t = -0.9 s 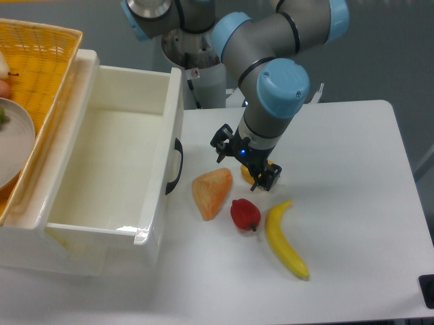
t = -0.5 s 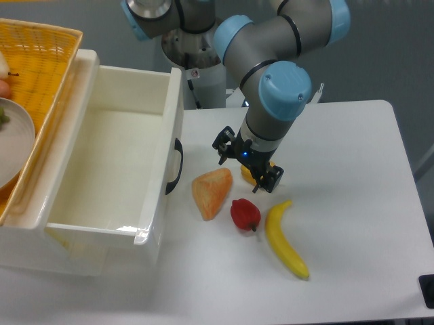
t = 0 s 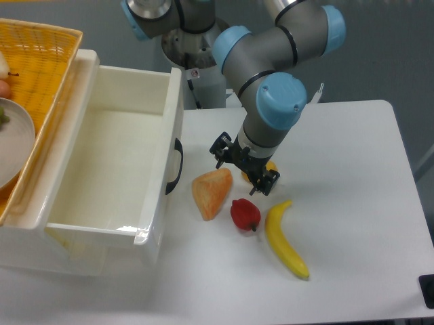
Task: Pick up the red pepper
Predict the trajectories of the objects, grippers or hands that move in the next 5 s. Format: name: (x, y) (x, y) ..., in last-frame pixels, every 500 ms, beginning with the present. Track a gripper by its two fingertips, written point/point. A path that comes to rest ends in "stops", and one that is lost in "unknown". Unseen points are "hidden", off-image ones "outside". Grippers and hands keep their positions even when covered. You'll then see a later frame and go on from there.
gripper: (250, 191)/(220, 167) (249, 188)/(216, 169) (253, 193)/(217, 179) (255, 198)/(219, 191) (260, 206)/(224, 203) (270, 211)/(236, 218) (272, 209)/(239, 218) (265, 211)/(232, 220) (264, 212)/(231, 221) stops

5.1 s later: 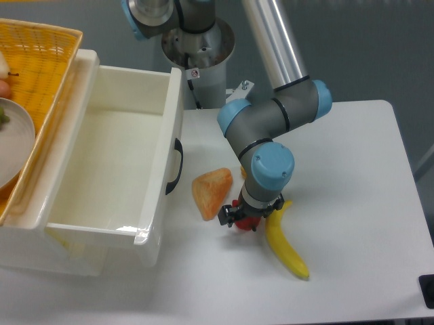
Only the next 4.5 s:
red pepper: (245, 214) (245, 214) (245, 214) (245, 215) (247, 218) (251, 221) (252, 217) (249, 200) (242, 187) (243, 181)
gripper: (262, 214)/(230, 223) (262, 217)/(229, 225) (261, 216)/(228, 224) (259, 217)/(230, 224) (257, 221)/(237, 226) (262, 227)/(241, 230) (264, 224)/(242, 224) (261, 208)/(238, 201) (252, 199)/(232, 188) (252, 192)/(236, 177)

